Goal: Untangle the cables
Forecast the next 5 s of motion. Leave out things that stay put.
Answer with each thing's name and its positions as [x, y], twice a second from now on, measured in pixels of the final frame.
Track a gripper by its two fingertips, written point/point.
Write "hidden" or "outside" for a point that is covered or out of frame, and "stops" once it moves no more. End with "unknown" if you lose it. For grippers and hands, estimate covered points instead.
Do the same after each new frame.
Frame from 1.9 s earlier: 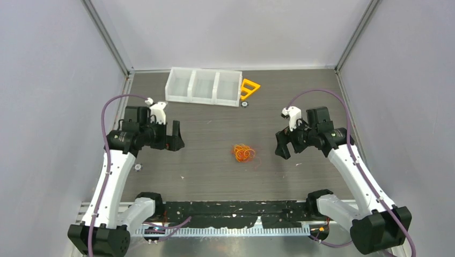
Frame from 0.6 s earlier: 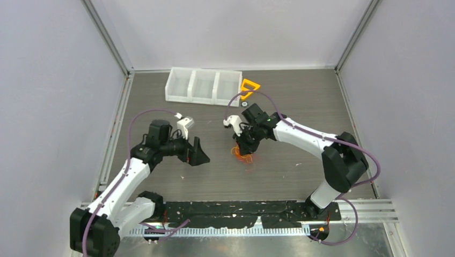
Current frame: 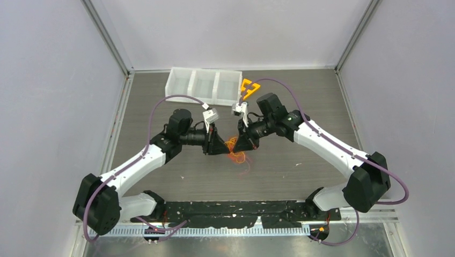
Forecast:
yellow cable: [236, 150] [237, 143] [225, 143] [214, 143] [193, 141] [185, 139] [182, 143] stops
yellow cable: [237, 151] [246, 146] [252, 145] [259, 144] [270, 143] [275, 142] [271, 143] stops
red cable: [239, 153] [244, 147] [244, 146] [245, 144] [241, 140] [235, 139] stops
pink cable: [242, 158] [250, 149] [252, 147] [253, 144] [261, 139] stops
orange cable: [237, 149] [247, 145] [256, 143] [266, 142] [280, 138] [287, 135] [282, 138] [280, 138] hidden hidden hidden
robot's left gripper: [229, 147]/[230, 150] [216, 144]/[217, 145] [193, 136]/[193, 136] [182, 145]/[182, 145] [162, 143]/[163, 143] [157, 140]/[158, 140] [164, 128]/[176, 133] [159, 136]/[172, 138] [158, 141]/[169, 144] [157, 143]/[168, 146] [160, 146]/[160, 146]
robot's right gripper: [234, 150]/[234, 150] [252, 142]/[252, 141] [274, 142]/[274, 142] [277, 141]/[277, 141] [290, 139]/[290, 138] [299, 137]/[300, 137] [275, 137]/[287, 130] [239, 135]/[248, 122] [195, 133]/[203, 123] [184, 140]/[189, 133] [193, 137]/[194, 137]

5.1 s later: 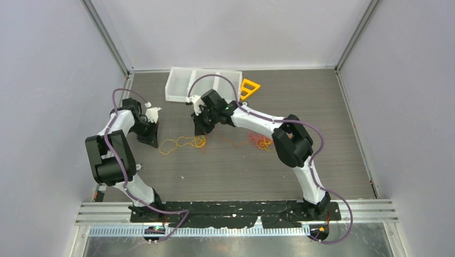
yellow cable: [185, 144] [250, 108] [225, 133] [225, 128] [222, 132] [216, 123] [189, 129] [189, 127] [184, 123] [179, 114] [168, 110]
red cable: [236, 141] [257, 130] [254, 134] [253, 135] [253, 137] [247, 132] [236, 138] [238, 141] [236, 140] [238, 134] [261, 136]
robot's left gripper: [157, 146]/[157, 146] [149, 120]/[163, 125] [184, 124]/[194, 139] [207, 134]/[212, 153] [213, 133]/[218, 152] [212, 146]/[212, 147] [168, 134]/[168, 135] [173, 124]/[173, 124] [175, 118]/[175, 118] [167, 105]/[167, 106] [168, 97]/[169, 97]
robot's right gripper: [197, 134]/[197, 133] [233, 91]/[233, 91] [224, 105]/[224, 105] [219, 107]/[219, 107] [215, 112]/[215, 112] [230, 93]/[231, 93] [287, 72]/[287, 71] [236, 120]/[244, 109] [203, 149]/[207, 133] [227, 128]/[227, 128] [243, 133]/[253, 122]

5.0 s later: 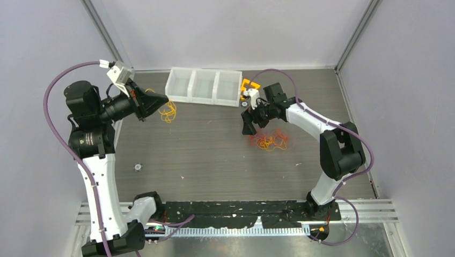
yellow cable: [167, 110] [182, 114] [187, 107] [193, 100] [197, 91] [188, 80] [176, 72] [184, 80] [185, 82] [181, 84] [180, 84]
robot's left gripper: [168, 97]/[168, 97] [180, 102]/[180, 102] [189, 100]/[190, 100] [176, 96]/[177, 97] [176, 88]/[176, 88] [167, 40]/[167, 41] [171, 48]/[172, 48] [173, 60]/[174, 60] [173, 75]/[174, 75] [167, 66]/[184, 74] [165, 77]/[179, 83]
robot's right gripper: [244, 133]/[254, 122] [210, 119]/[216, 108] [184, 124]/[189, 120] [210, 106]/[210, 105] [215, 104]/[217, 100] [230, 105]/[239, 103] [241, 109]/[251, 106] [242, 111]/[252, 108] [243, 113]/[253, 111] [244, 117]/[254, 116] [252, 121]/[263, 117]

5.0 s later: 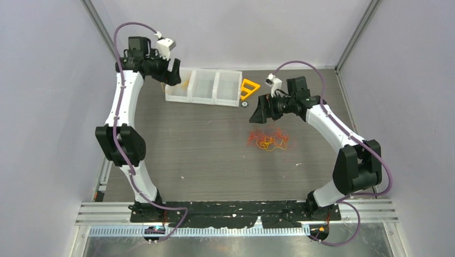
robot's left gripper: [166, 74]/[181, 80] [155, 73]/[163, 75] [158, 76]/[163, 77] [160, 75]/[165, 76] [161, 82]/[165, 82] [162, 84]/[166, 83] [164, 87]/[165, 87] [169, 69]/[169, 69] [176, 86]/[177, 86] [177, 90]/[184, 91] [164, 68]/[181, 72]
robot's right gripper: [251, 121]/[262, 116] [257, 125]/[268, 120] [258, 128]/[270, 124] [258, 125]/[270, 121] stops

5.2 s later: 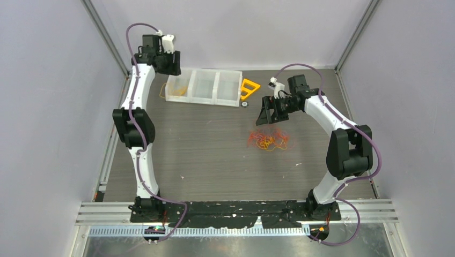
yellow cable: [269, 143] [269, 143] [269, 143] [269, 143] [269, 143] [269, 143] [269, 143] [269, 143] [269, 143] [265, 142] [252, 136]
red cable: [262, 134] [262, 134] [262, 134] [262, 134] [262, 134] [262, 134] [262, 134] [262, 134] [262, 134] [249, 129] [213, 115]
pink cable: [263, 138] [263, 138] [263, 138] [263, 138] [263, 138] [263, 138] [263, 138] [263, 138] [263, 138] [260, 138] [251, 135]
robot's left gripper: [170, 71]/[180, 72] [169, 96]/[175, 94] [168, 87]/[173, 85] [177, 89]/[177, 89] [186, 83]/[186, 83] [179, 86]/[185, 80] [167, 82]/[179, 78] [216, 118]/[224, 130] [252, 132]/[257, 141] [240, 131]/[240, 131] [197, 95]/[197, 95]
robot's right gripper: [257, 124]/[269, 122] [257, 124]/[269, 122] [257, 124]/[269, 122] [258, 123]/[270, 122] [259, 123]/[271, 122] [259, 124]/[270, 123] [261, 126]/[273, 123] [272, 136]/[284, 130] [274, 141]/[283, 137] [284, 140]/[287, 139] [293, 141]/[293, 141]

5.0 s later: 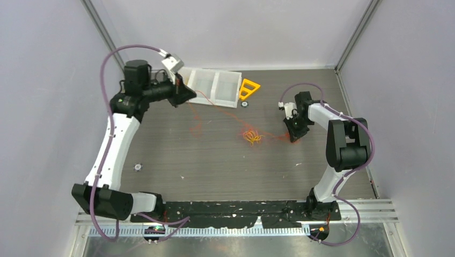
yellow cable: [252, 136] [257, 135] [263, 133] [267, 131] [267, 131] [267, 131] [267, 131] [267, 131] [267, 134] [259, 136] [253, 137]
red cable: [212, 115] [200, 91] [192, 68] [190, 56] [201, 67] [202, 84] [204, 86] stops
pink cable: [251, 135] [255, 133] [260, 131] [263, 130] [263, 130] [263, 130] [263, 130] [263, 130] [262, 132] [254, 133] [248, 133]
robot's left gripper: [196, 94]/[197, 94] [173, 71]/[173, 71] [177, 51]/[178, 51] [183, 30]/[184, 31] [194, 49]/[195, 49] [200, 72]/[200, 72] [189, 68]/[203, 73] [192, 81]/[205, 92] [214, 118]/[221, 123] [223, 130]/[227, 131] [224, 132]/[227, 137]
robot's right gripper: [293, 141]/[293, 141] [300, 140]/[300, 140] [294, 142]/[296, 141] [294, 139]/[294, 139] [293, 140]/[294, 140] [293, 141]/[294, 141] [289, 134]/[294, 132] [270, 128]/[280, 122] [261, 137]/[264, 135] [255, 135]/[256, 135] [252, 142]/[252, 142]

